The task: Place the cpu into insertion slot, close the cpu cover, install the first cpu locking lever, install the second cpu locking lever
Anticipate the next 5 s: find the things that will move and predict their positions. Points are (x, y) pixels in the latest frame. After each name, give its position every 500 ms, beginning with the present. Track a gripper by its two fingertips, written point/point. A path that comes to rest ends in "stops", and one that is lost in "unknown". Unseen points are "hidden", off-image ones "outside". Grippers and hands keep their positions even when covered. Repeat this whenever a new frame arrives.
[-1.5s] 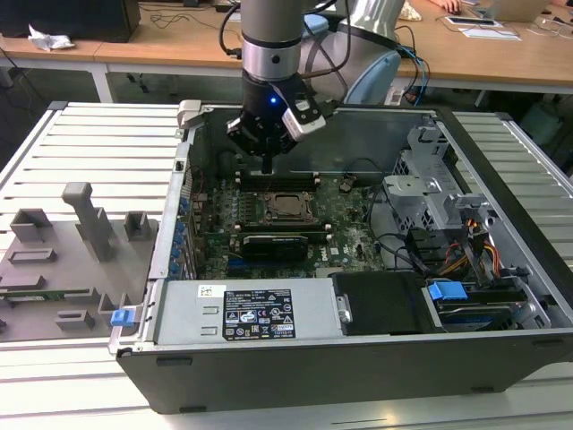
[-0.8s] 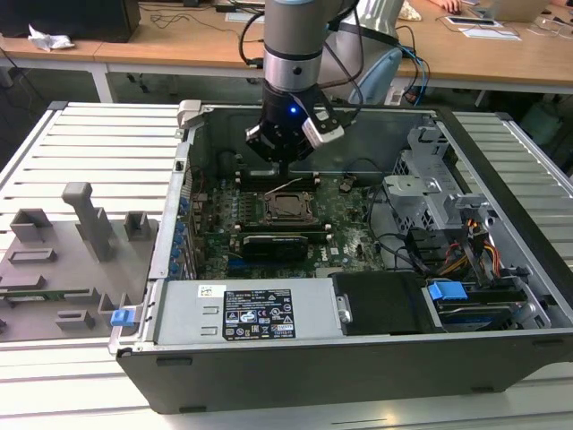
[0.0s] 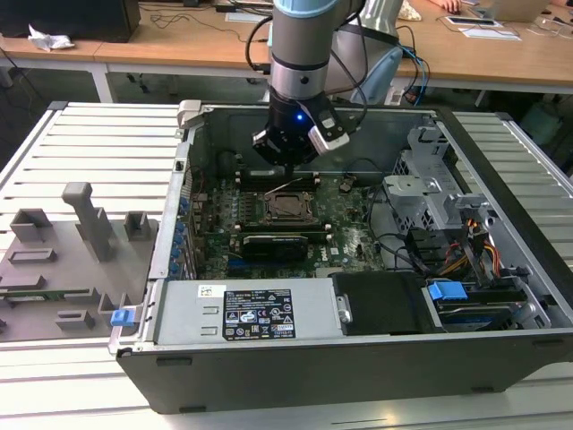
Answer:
gripper: (286, 179)/(286, 179) (289, 181)/(289, 181) (290, 183)/(290, 183) (292, 184)/(292, 184) (293, 186)/(293, 186) stops

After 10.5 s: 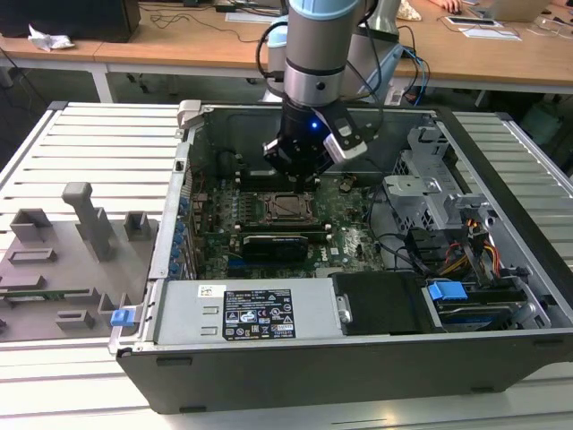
gripper: (298, 194)/(298, 194) (299, 189)/(299, 189) (299, 193)/(299, 193) (300, 197)/(300, 197) (301, 201)/(300, 201) (301, 205)/(300, 205) (300, 207)/(300, 207) (290, 211)/(289, 211) (278, 215)/(277, 215) stops

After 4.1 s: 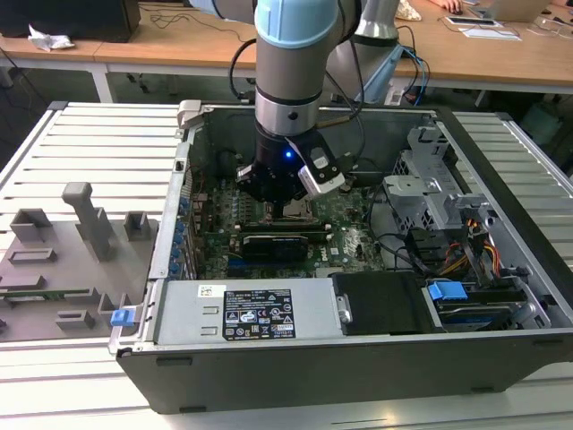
gripper: (278, 215)/(277, 215) (278, 216)/(277, 216) (278, 216)/(277, 216) (277, 217)/(277, 217) (273, 220)/(273, 220) (268, 223)/(268, 223) (265, 225)/(264, 225) stops

